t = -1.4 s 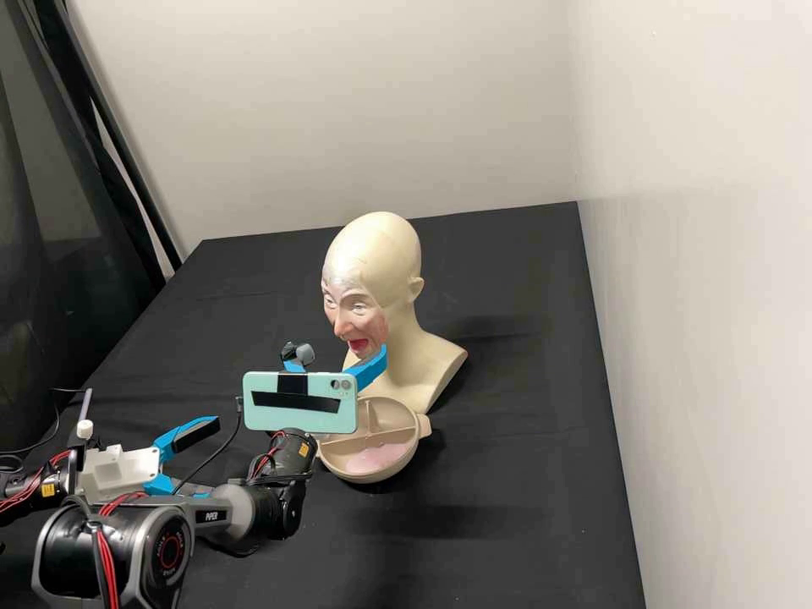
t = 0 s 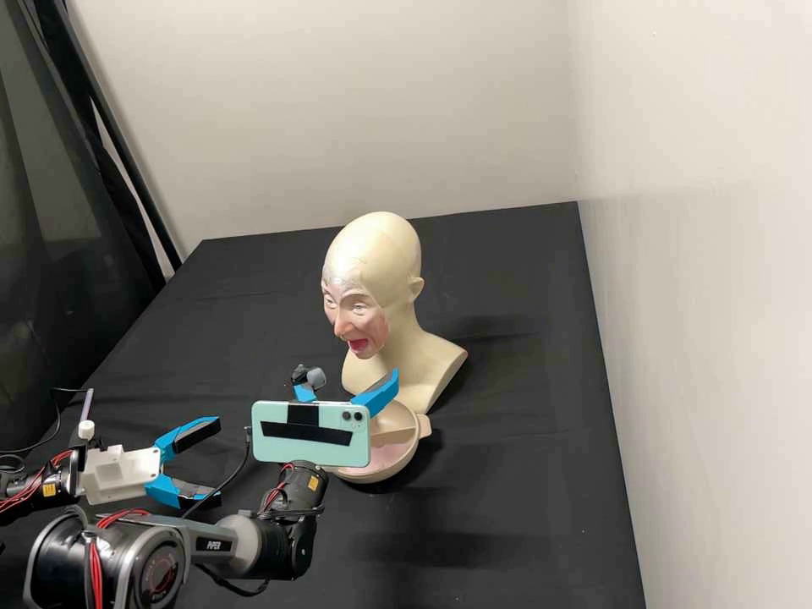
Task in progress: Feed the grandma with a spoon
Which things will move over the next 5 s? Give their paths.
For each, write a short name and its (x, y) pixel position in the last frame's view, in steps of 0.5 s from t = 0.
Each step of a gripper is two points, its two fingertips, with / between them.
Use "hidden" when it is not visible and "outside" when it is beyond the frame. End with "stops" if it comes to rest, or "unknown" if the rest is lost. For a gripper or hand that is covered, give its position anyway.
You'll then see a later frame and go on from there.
small spoon: (364, 454) (364, 454) hidden hidden hidden hidden hidden hidden hidden hidden (376, 354)
left gripper: (219, 422)/(219, 496) (219, 422)/(219, 496) (219, 424)/(219, 496) (220, 425)/(219, 498) (221, 427)/(220, 500) (223, 431)/(222, 504) (224, 435)/(224, 508) stops
right gripper: (302, 374)/(397, 370) (307, 377)/(388, 374) (320, 389)/(386, 384) (339, 410)/(387, 408) (353, 425)/(387, 423) (358, 427)/(386, 424) (363, 428)/(385, 426) (368, 424)/(385, 423) (368, 415)/(385, 415) (367, 392)/(384, 392) (363, 362)/(379, 362)

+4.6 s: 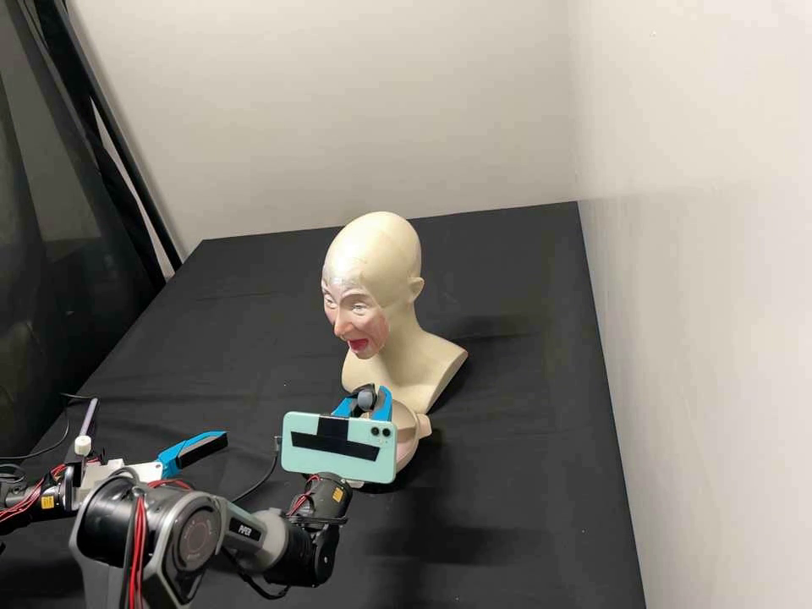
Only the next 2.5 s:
small spoon: hidden (375, 354) (361, 341) (359, 340) (355, 330) (354, 326)
right gripper: (367, 387)/(384, 387) (361, 355)/(378, 355) (347, 341)/(364, 341) (344, 341)/(360, 341) (341, 330)/(358, 330) (340, 325)/(357, 325)

